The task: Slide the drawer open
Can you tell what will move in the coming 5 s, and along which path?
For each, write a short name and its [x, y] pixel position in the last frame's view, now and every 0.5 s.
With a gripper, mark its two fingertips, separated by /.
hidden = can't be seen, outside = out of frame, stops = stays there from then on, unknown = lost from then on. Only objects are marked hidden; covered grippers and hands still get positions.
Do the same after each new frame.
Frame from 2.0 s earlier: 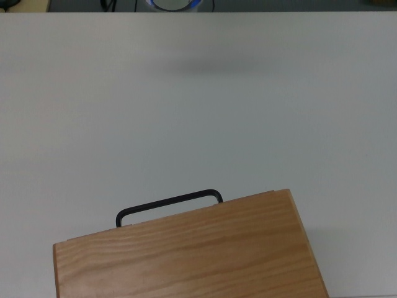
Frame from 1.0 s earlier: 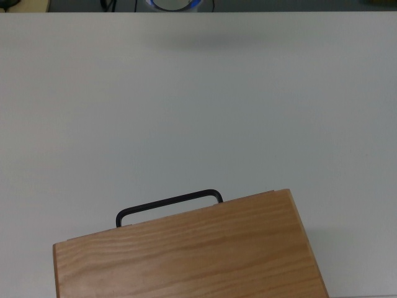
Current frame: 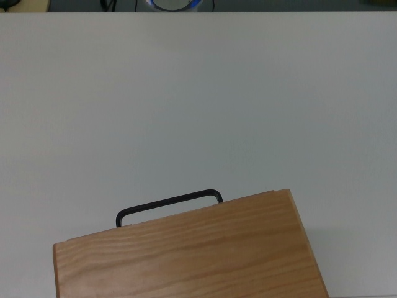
wooden drawer with black handle: [185, 284] [185, 284] [185, 284] [185, 284] [185, 284] [185, 284] [185, 283] [184, 274] [182, 268] [173, 229] [165, 194]
black two-finger gripper: outside outside outside [171, 79]/[165, 61] [177, 148]/[171, 128] [177, 190]/[171, 170] [177, 197]/[173, 187] [176, 195]/[173, 190] [175, 188]/[172, 184] [168, 152]/[165, 148] [161, 116]/[158, 112]

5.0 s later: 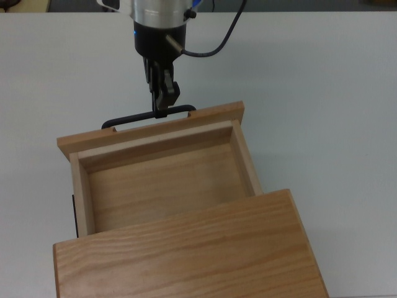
wooden drawer with black handle: [165, 194] [158, 162] [156, 150] stops
black two-finger gripper: [161, 116]/[158, 112] [152, 86]/[150, 83] [146, 76]/[144, 73] [137, 70]/[132, 58] [143, 57]/[118, 29] [170, 35]/[121, 13] [189, 11]/[132, 5] [188, 19]/[133, 17] [188, 22]/[134, 20] stops

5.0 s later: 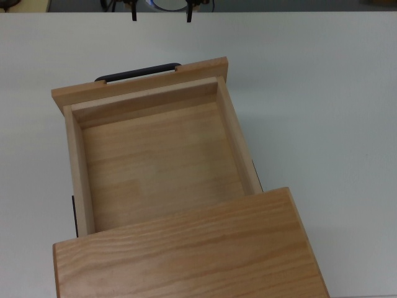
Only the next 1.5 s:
black two-finger gripper: [189, 22]/[135, 20] [194, 21]/[140, 21] [204, 19]/[150, 19] [207, 18]/[154, 20]

